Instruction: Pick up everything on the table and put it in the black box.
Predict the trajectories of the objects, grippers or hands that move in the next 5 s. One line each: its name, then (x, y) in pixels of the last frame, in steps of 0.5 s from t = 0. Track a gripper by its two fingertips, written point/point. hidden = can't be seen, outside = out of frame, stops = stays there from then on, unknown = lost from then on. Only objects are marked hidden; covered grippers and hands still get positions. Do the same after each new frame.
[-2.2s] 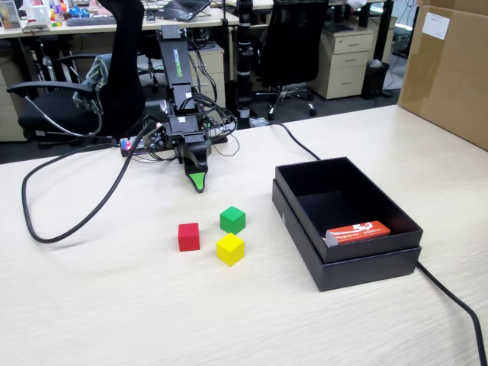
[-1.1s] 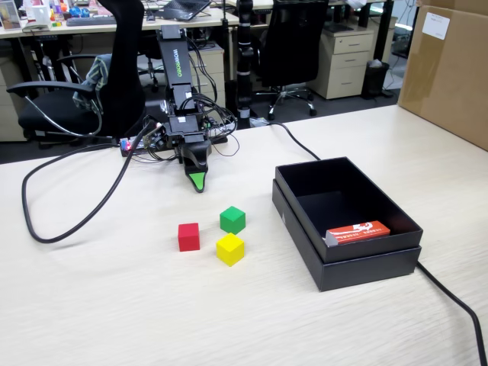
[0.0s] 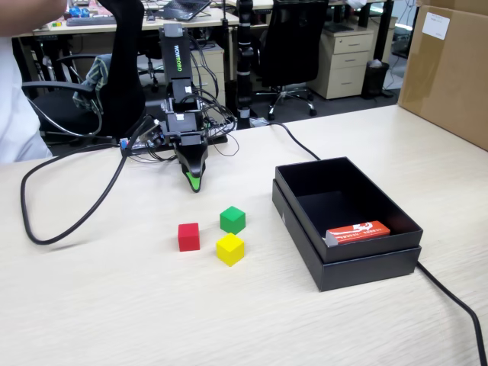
red cube: (189, 237) (189, 237) (189, 237) (189, 237) (189, 234) (220, 197) (287, 157) (315, 188) (316, 205) stops
black robot gripper: (196, 191)/(197, 177) (186, 185)/(180, 190) (185, 209)/(179, 225) (188, 230)/(184, 251) (189, 232)/(187, 251) (218, 197)/(224, 209) (281, 158)/(301, 163) (309, 187)/(331, 189) (310, 195)/(337, 191) (280, 171)/(309, 167) (242, 176)/(265, 185)

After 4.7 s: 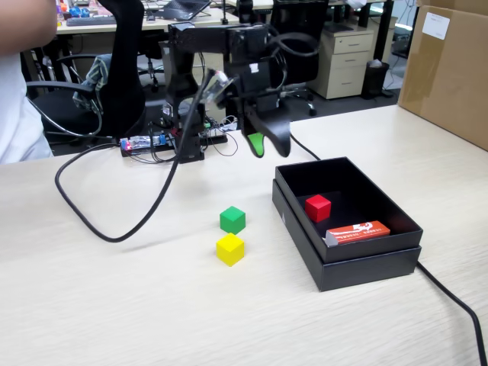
green cube: (233, 220) (233, 220) (233, 220) (232, 220) (249, 193) (302, 177) (332, 191) (334, 202) stops
black robot gripper: (259, 156)/(286, 156) (231, 189)/(251, 204) (227, 208)/(246, 227) (227, 218)/(240, 234) (243, 193)/(257, 205) (296, 177)/(316, 181) (322, 186)/(346, 185) (307, 174)/(333, 171) (254, 187)/(274, 191) (223, 223)/(239, 238) (222, 239)/(236, 259)

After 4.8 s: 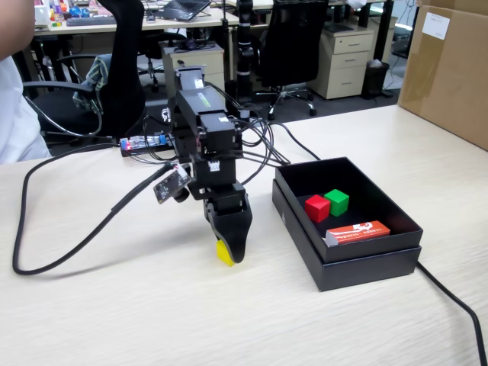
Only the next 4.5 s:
yellow cube: (230, 249) (229, 241) (250, 227) (285, 211) (320, 194) (327, 191) stops
black robot gripper: (221, 241)/(238, 262) (223, 237)/(234, 253) (243, 219)/(258, 229) (275, 192)/(300, 194) (308, 166)/(342, 159) (259, 164)/(275, 149) (216, 171)/(218, 149) (211, 179)/(214, 157) (206, 187)/(210, 166) (204, 191)/(207, 171)

